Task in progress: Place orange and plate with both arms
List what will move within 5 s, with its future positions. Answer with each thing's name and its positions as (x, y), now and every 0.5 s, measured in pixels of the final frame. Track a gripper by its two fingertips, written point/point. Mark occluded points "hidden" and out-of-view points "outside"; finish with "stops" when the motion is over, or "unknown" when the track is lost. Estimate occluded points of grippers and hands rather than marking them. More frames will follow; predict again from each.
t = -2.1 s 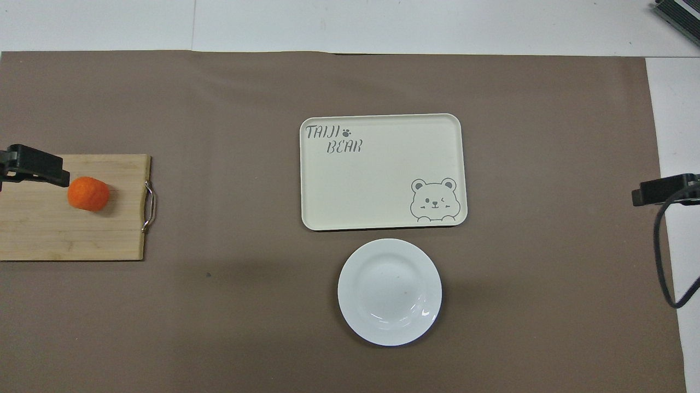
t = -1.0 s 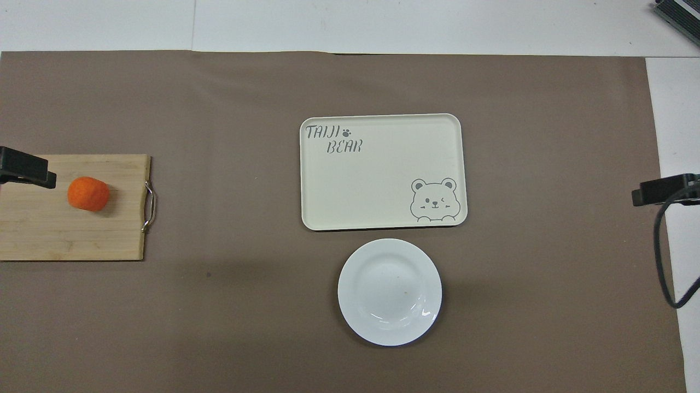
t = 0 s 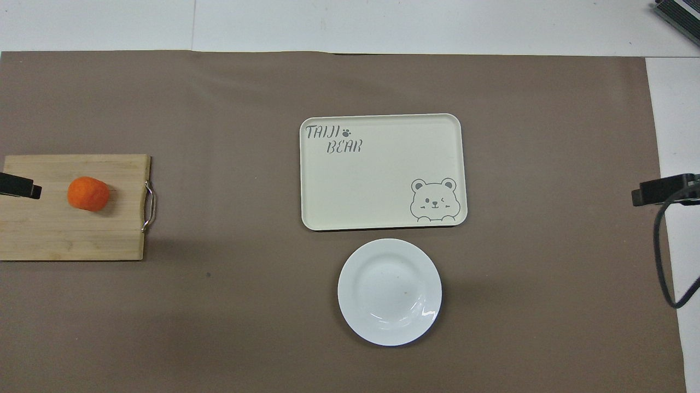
orange: (89, 194) (89, 194) (89, 194) (89, 194) (84, 187) (69, 170) (60, 167) (57, 176) (82, 185) (175, 208) hidden
robot's left gripper: (31, 190)/outside (61, 197)/(16, 188) (86, 194)/(48, 182) (104, 199)/(69, 186) (106, 201)/(80, 191) (87, 180)/(56, 173) (88, 167)/(52, 167) (94, 182)/(54, 182) (98, 194)/(54, 193) (191, 211)/(148, 209) (286, 241)/(245, 238)

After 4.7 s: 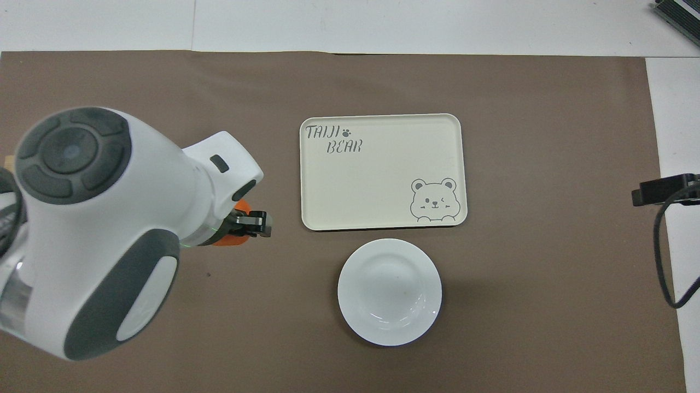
orange: (226, 222) hidden hidden hidden (387, 292) (392, 290) (397, 288) (405, 285) stops
robot's left gripper: (240, 224)/(197, 222) (317, 252)/(278, 248) (367, 275)/(333, 270) (391, 293)/(358, 287) (401, 298)/(372, 292) (409, 289)/(370, 282) (375, 252)/(332, 251) (309, 196)/(265, 198) (227, 163)/(179, 163) (156, 156)/(105, 154) (127, 158)/(74, 158)
robot's right gripper: outside/(639, 198) outside/(639, 198) outside/(639, 198) outside/(639, 198) outside/(639, 198) outside/(639, 198) outside/(639, 199) (698, 200)/(635, 201) (586, 222)/(543, 222) (515, 260)/(483, 254) (493, 278)/(467, 270)

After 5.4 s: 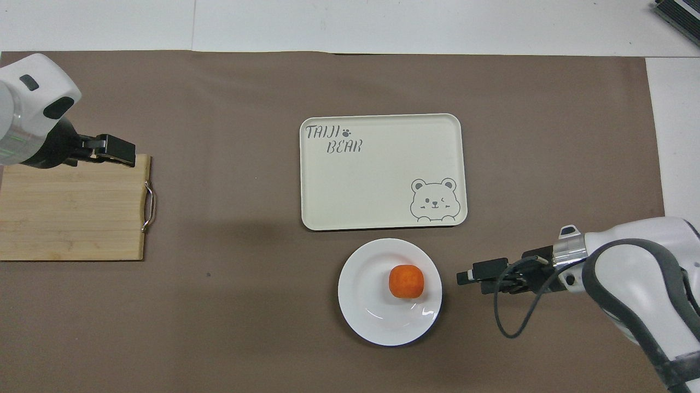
orange: (406, 282) (406, 282) (406, 282) (406, 282) (405, 280) (404, 269) (405, 236) (406, 190) (402, 155) (382, 148) (365, 156)
white plate: (389, 291) (389, 291) (389, 291) (389, 291) (388, 291) (387, 282) (388, 250) (389, 202) (387, 166) (380, 162) (376, 175)
robot's left gripper: (126, 159)/(73, 159) (111, 165)/(55, 163) (102, 163)/(43, 161) stops
robot's right gripper: (480, 288)/(458, 279) (467, 299)/(450, 293) (454, 297)/(439, 293) (444, 299)/(428, 295) (433, 300)/(429, 299) (431, 293)/(430, 292) (434, 267)/(434, 267) (434, 212)/(434, 212) (431, 174)/(430, 173) (417, 179)/(417, 178) (417, 188)/(416, 187)

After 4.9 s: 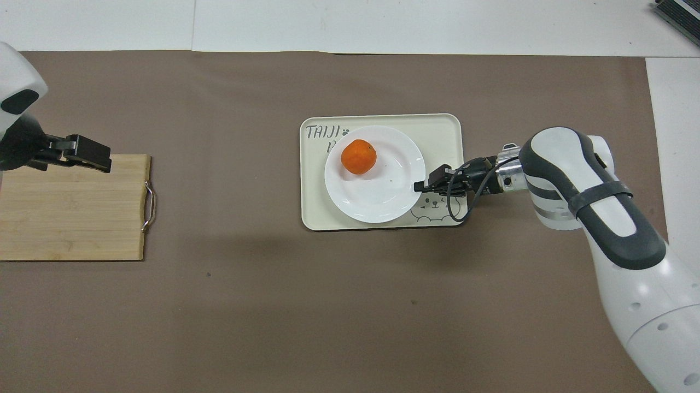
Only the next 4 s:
orange: (359, 157) (382, 154) (394, 160) (391, 157) (398, 163) stops
robot's right gripper: (416, 188)/(415, 187) (426, 191)/(418, 186) (465, 173)/(439, 164) (530, 151)/(490, 148) (612, 159)/(560, 156) (669, 187)/(609, 182) (670, 204)/(610, 198) (681, 215)/(618, 209) outside/(641, 202)

